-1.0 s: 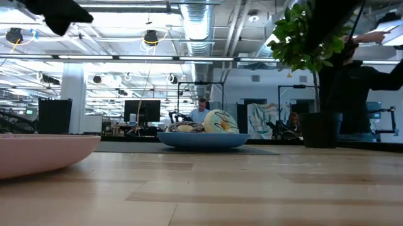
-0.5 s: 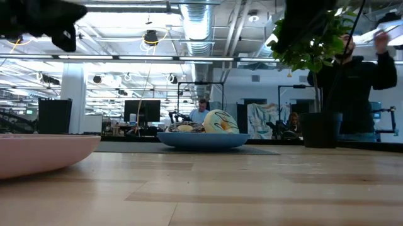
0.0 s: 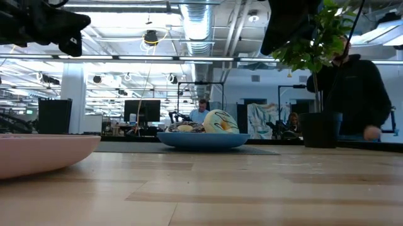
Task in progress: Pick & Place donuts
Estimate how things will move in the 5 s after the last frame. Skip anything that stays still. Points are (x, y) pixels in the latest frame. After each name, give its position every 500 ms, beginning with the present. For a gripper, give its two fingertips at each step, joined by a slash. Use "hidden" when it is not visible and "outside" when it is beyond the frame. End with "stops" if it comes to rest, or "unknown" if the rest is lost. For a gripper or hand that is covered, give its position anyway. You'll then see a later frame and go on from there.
robot's left gripper: (89, 17)/(89, 17) (92, 29)/(92, 29) (101, 42)/(101, 42) (101, 52)/(101, 52) stops
robot's right gripper: (263, 56)/(263, 56) (260, 54)/(260, 54) (258, 52)/(258, 52) (267, 63)/(267, 63) (287, 87)/(287, 87) (296, 78)/(296, 78) (309, 81)/(309, 81) (320, 80)/(320, 80) (325, 66)/(325, 66) (327, 48)/(327, 48) (322, 51)/(322, 51)

